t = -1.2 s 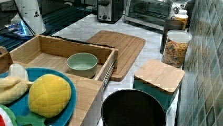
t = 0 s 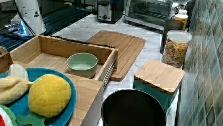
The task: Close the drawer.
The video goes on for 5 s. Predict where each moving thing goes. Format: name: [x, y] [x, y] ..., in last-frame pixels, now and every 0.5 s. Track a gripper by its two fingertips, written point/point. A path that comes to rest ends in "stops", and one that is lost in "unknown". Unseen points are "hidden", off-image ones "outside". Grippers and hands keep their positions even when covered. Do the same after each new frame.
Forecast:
wooden drawer with black handle: [66, 61] [66, 61] [66, 61] [66, 61] [66, 61] [62, 63] [57, 68] [51, 74] [42, 84] [34, 92] [34, 92]
light green bowl: [82, 65] [82, 65] [82, 65] [82, 65] [82, 65] [80, 68] [75, 73] [72, 76] hidden hidden hidden
black robot gripper: outside outside outside outside [100, 41]/[101, 40] [92, 48]/[94, 47] [85, 52]/[87, 51] [78, 57]/[80, 56] [67, 66]/[70, 65] [59, 73]/[61, 72] [57, 73]/[60, 72]

